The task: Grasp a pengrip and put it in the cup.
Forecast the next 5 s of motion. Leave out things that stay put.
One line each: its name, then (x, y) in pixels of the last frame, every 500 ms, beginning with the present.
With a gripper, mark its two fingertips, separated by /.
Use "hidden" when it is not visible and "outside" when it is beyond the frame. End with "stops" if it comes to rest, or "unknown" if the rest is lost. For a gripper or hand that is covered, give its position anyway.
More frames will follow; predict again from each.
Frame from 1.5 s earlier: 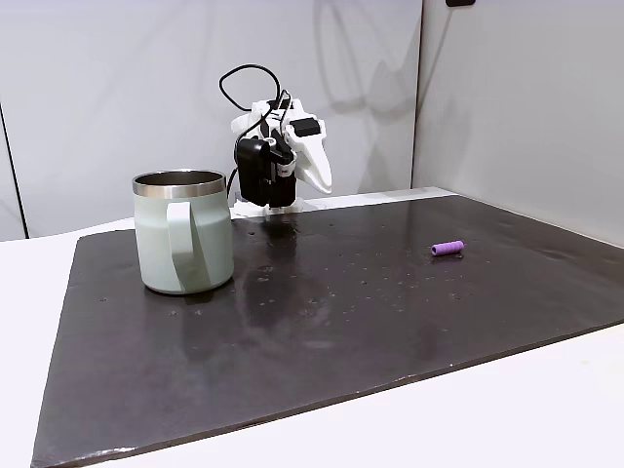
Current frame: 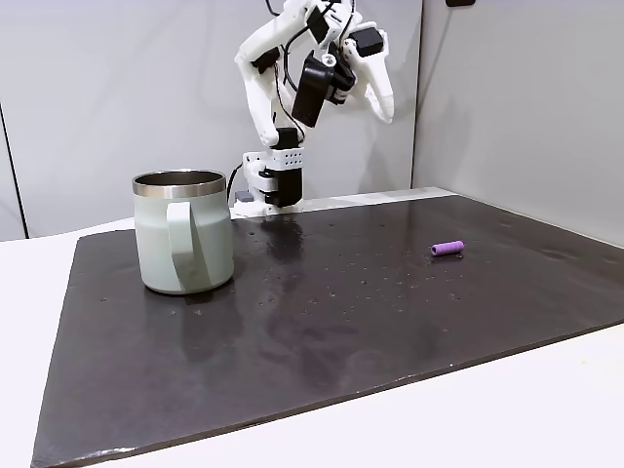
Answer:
purple pen grip: (448, 248) (448, 248) (448, 248) (448, 248) (452, 249) (455, 251) (463, 211) (453, 138) (359, 107) (233, 113) (190, 131)
white robot gripper: (390, 122)/(384, 120) (416, 161)/(403, 158) (442, 200)/(422, 195) (455, 237)/(433, 229) (462, 257)/(440, 246) (458, 258)/(446, 250) (462, 216)/(454, 212) (453, 140)/(444, 137) (357, 109)/(352, 107) (228, 115)/(229, 113) (179, 120)/(187, 123)

